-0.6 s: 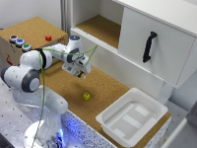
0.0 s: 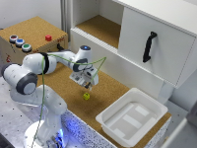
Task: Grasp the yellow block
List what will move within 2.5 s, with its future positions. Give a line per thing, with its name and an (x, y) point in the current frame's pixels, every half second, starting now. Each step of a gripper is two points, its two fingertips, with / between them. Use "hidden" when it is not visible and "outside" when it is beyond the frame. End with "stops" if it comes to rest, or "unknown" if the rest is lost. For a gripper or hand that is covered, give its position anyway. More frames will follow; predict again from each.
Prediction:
gripper: (91, 86)/(83, 81) (93, 91)/(84, 86) (91, 95)/(82, 89) (90, 96)/(82, 90) stops

